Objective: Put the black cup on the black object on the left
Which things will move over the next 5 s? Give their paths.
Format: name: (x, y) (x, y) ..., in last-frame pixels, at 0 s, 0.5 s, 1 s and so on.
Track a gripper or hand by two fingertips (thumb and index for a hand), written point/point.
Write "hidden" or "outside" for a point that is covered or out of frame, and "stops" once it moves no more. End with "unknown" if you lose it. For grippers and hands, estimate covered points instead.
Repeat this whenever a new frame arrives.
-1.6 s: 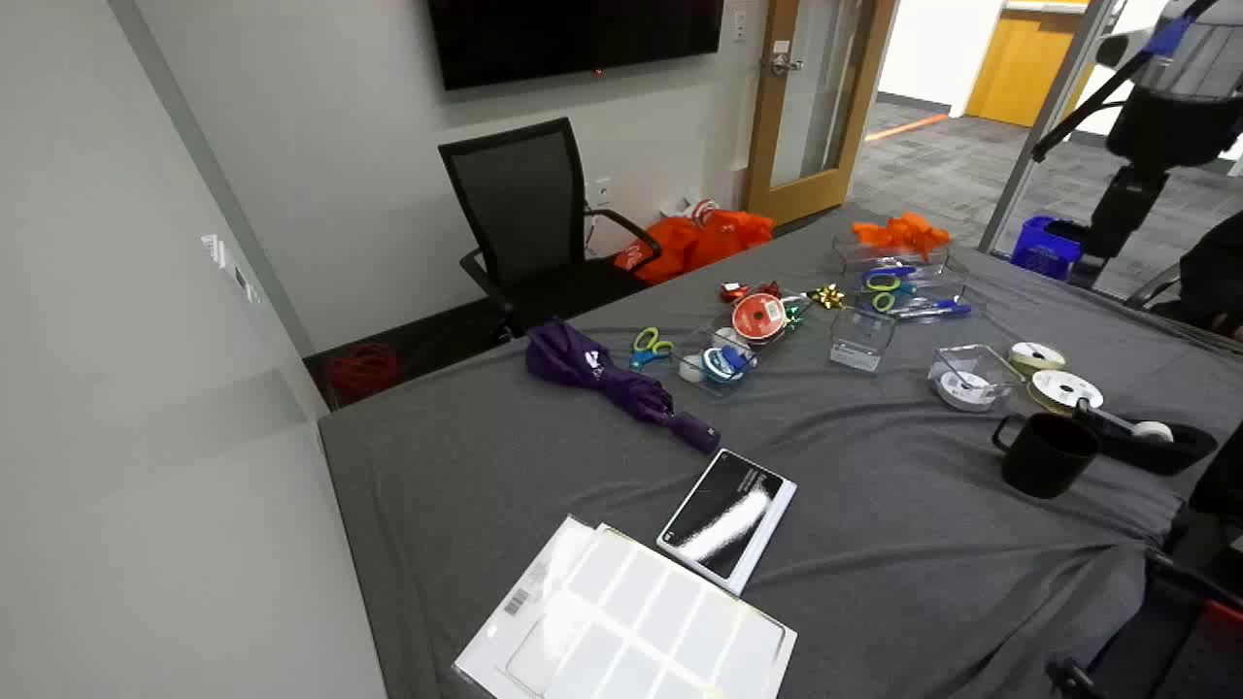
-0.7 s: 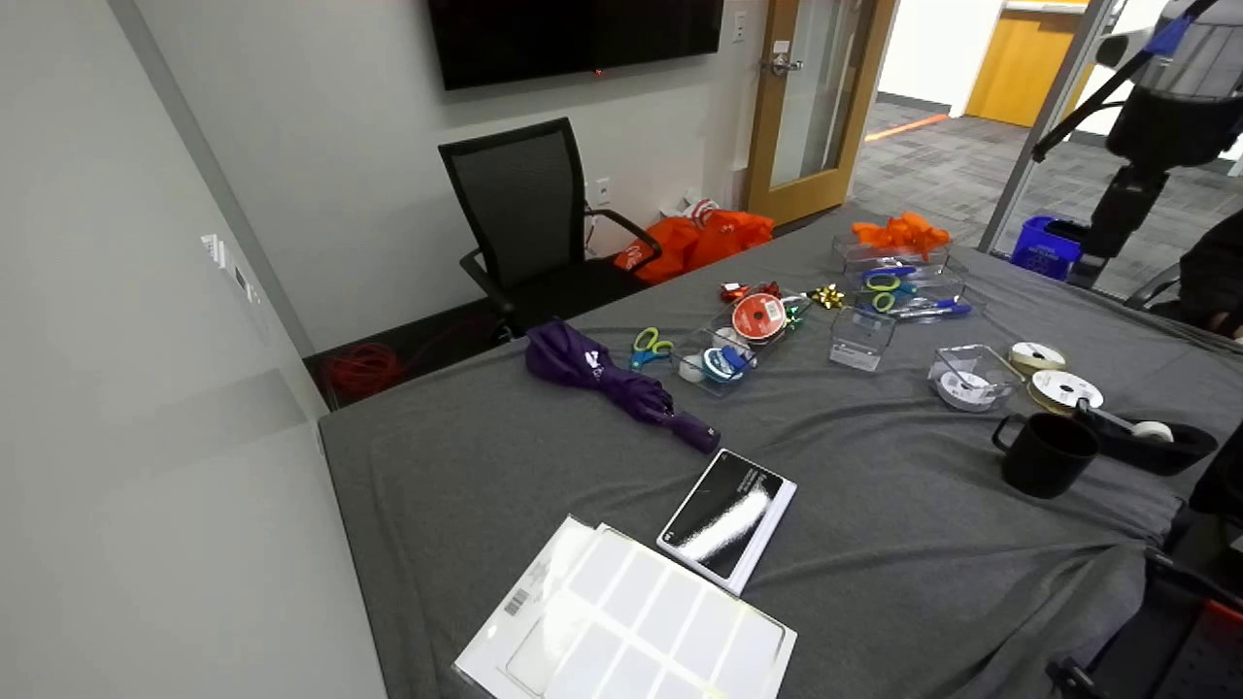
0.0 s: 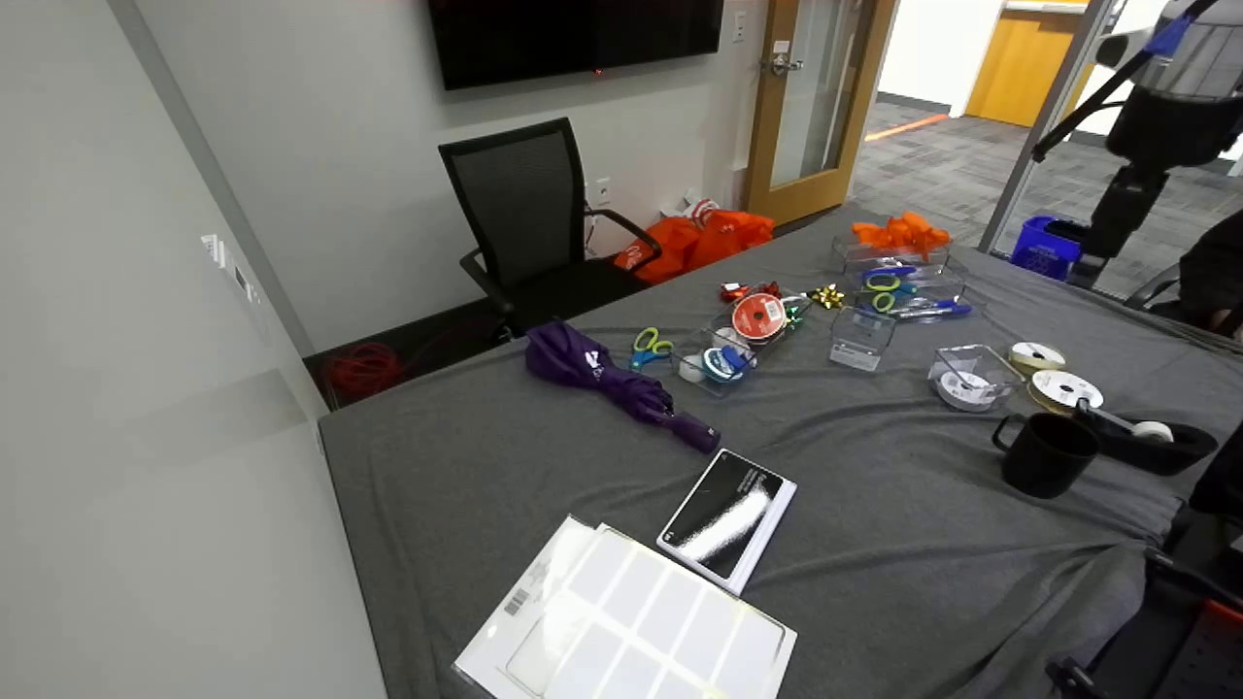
gripper: (1098, 242)/(1079, 278) (1098, 242)/(1079, 278) (1090, 245)/(1064, 278) (1059, 306)/(1021, 332) (1048, 342)/(1008, 364) (1046, 346)/(1009, 369) (1046, 348)/(1009, 371) (1028, 378)/(994, 397) (1019, 404)/(992, 422) (1015, 423)/(987, 441) (1006, 430)/(985, 443)

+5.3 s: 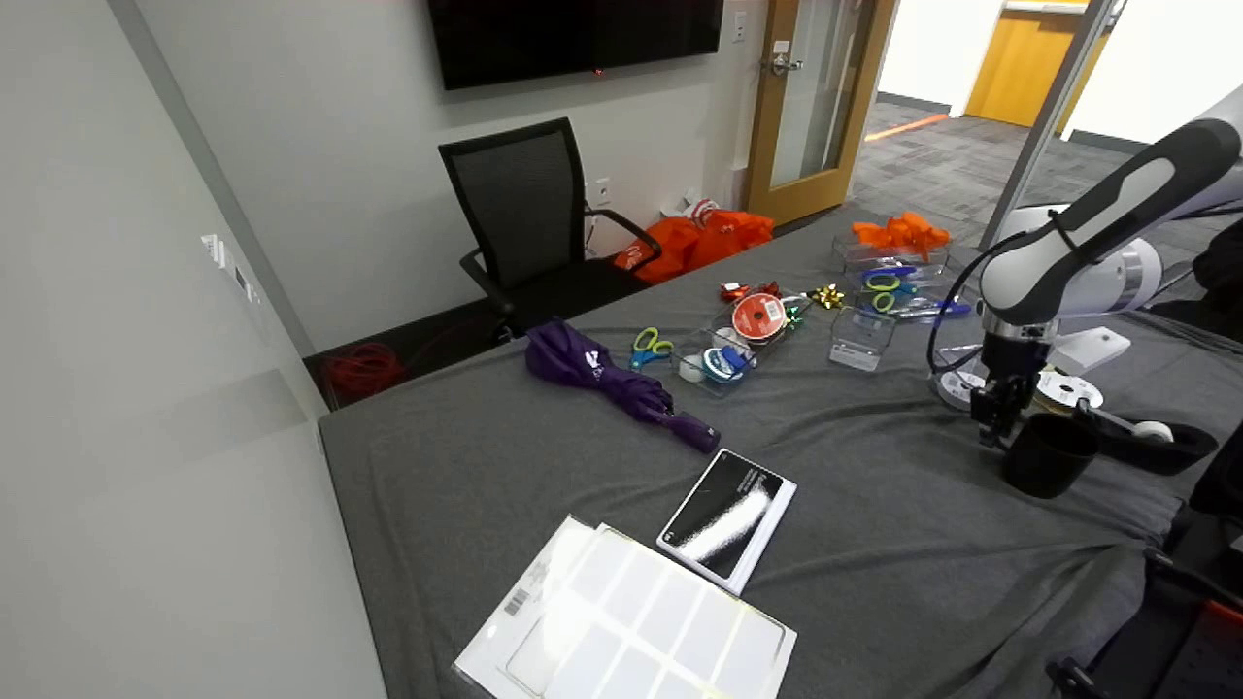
black cup: (1047, 454) (1047, 454) (1050, 456) (1051, 452) (1052, 446) (1034, 434) (941, 402) (887, 386) (865, 397) (797, 430) (751, 451)
human hand: outside outside outside outside outside outside (1162, 193)/(1136, 213) (1140, 190)/(1109, 216) (1229, 155)/(1206, 177) (1221, 177)/(1195, 195) (1223, 183)/(1197, 202)
gripper: (1002, 434)/(988, 442) (1013, 426)/(988, 444) (1024, 437)/(1002, 456) (1013, 449)/(1005, 457) (1016, 448)/(1011, 453) (990, 425)/(983, 428) (909, 391)/(898, 390) (865, 385)/(853, 383) (864, 390)/(852, 388) (806, 433)/(794, 429) (759, 454)/(748, 449)

